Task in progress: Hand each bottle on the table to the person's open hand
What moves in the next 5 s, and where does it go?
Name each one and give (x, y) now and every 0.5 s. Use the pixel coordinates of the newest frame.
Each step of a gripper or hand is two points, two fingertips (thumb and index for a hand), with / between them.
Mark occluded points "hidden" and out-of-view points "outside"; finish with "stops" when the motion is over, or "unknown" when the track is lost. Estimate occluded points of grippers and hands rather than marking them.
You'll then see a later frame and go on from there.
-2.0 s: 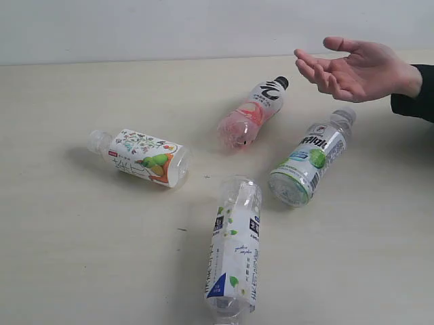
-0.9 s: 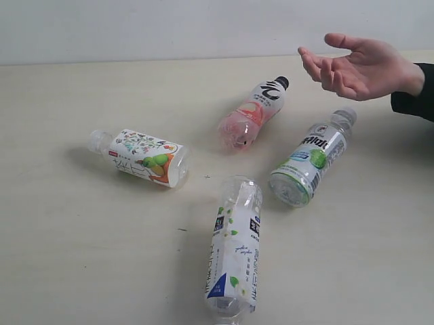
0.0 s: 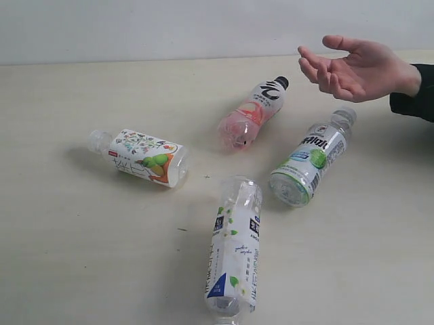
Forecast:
person's hand: (323, 40)/(299, 49) (323, 43)/(300, 51) (315, 53)/(292, 62) (320, 46)/(286, 63) (321, 42)/(284, 63) (321, 42)/(284, 63) (321, 41)/(285, 62) (321, 41)/(285, 62) (321, 41)/(285, 62) (321, 39)/(286, 60) (325, 32)/(290, 49)
robot's right gripper: (420, 106)/(420, 106) (375, 141)/(375, 141) (386, 162)/(386, 162) (341, 186)/(341, 186) (304, 154)/(347, 167) (300, 152)/(357, 174) (302, 130)/(363, 162) (295, 141)/(353, 168) (305, 147)/(340, 164) (306, 146)/(341, 163) (301, 142)/(340, 156)

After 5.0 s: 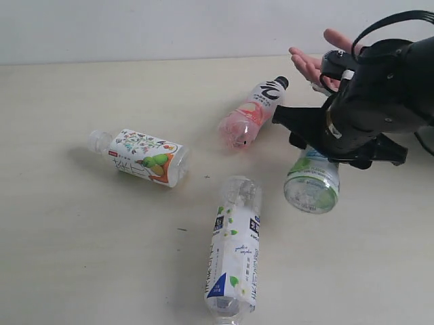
clear bottle with green lime label: (321, 156) (352, 180) (402, 201) (417, 60) (385, 79) (339, 116) (338, 114) (338, 115) (331, 111) (367, 88) (389, 74)
person's hand: (325, 32)/(290, 49) (323, 37)/(288, 54) (320, 41)/(287, 60) (315, 54)/(282, 77) (317, 71)/(282, 89) (319, 73)/(284, 98) (319, 72)/(283, 98) (319, 72)/(283, 98) (322, 74)/(281, 100) (369, 30)/(318, 54) (397, 3)/(341, 27)
robot's right gripper: (301, 142)/(340, 156) (322, 164)/(369, 170) (372, 184)/(428, 179) (406, 62)/outside (350, 67)/(399, 58) (311, 111)/(351, 103) (311, 110)/(350, 102) (311, 111)/(352, 102) (305, 111)/(359, 100) (337, 54)/(378, 49) outside

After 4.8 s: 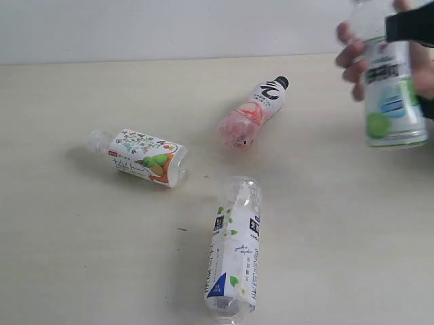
person's hand: (397, 3)/(341, 27) outside outside outside outside outside (380, 0)/(344, 0) (353, 29)/(313, 42) (308, 78)/(262, 112) stops
robot's right gripper: (431, 35)/(432, 35) outside outside outside outside outside outside outside outside outside (311, 56)/(336, 59)

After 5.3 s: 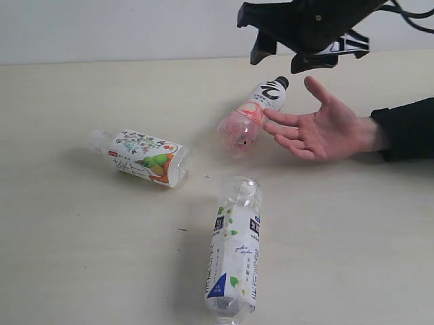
pink bottle with black cap: (253, 114) (253, 114) (253, 114) (253, 114) (251, 111) (248, 106) (246, 106) (237, 60) (286, 60) (328, 125) (325, 139)
person's hand: (307, 79)/(264, 112) (306, 82)/(266, 118) (307, 83)/(267, 119) (307, 82)/(267, 119) (306, 82)/(267, 119) (305, 83)/(267, 118) (306, 83)/(267, 121) (304, 83)/(264, 121) (306, 84)/(264, 119) (309, 85)/(264, 118) (325, 98)/(273, 123)
robot's right gripper: (252, 60)/(292, 69) (228, 55)/(265, 74) (229, 83)/(263, 102) (240, 86)/(274, 104) (240, 96)/(274, 113) (234, 90)/(266, 108) (234, 96)/(261, 112) (226, 42)/(252, 58) (288, 42)/(328, 41) (303, 115)/(341, 106) (299, 133)/(335, 123)

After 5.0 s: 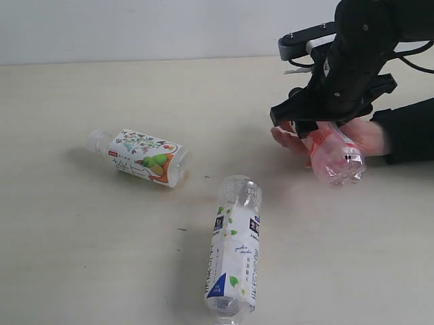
pink bottle with black cap: (325, 139) (322, 133) (321, 131) (318, 136) (318, 135) (318, 135) hidden hidden hidden hidden hidden
robot's right gripper: (299, 133)/(335, 123) (298, 126)/(332, 116) (298, 121)/(333, 111) (295, 133)/(328, 122) (290, 136)/(334, 122) (285, 134)/(343, 115) (404, 85)/(406, 85) outside outside outside outside

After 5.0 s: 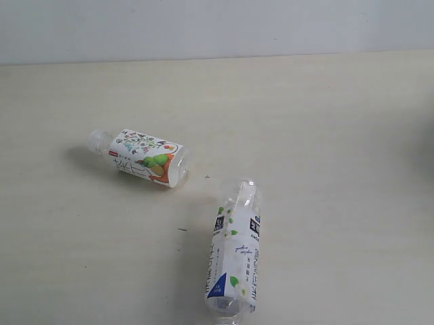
person's hand: outside outside outside (312, 67)/(273, 90) (300, 78)/(259, 107) (300, 78)/(258, 110) stops
robot's right gripper: outside outside outside outside outside (397, 165)/(397, 165) (325, 223)/(325, 223) (211, 211)/(211, 211) (162, 219)/(208, 214) (204, 219)/(263, 215) (209, 247)/(262, 238)

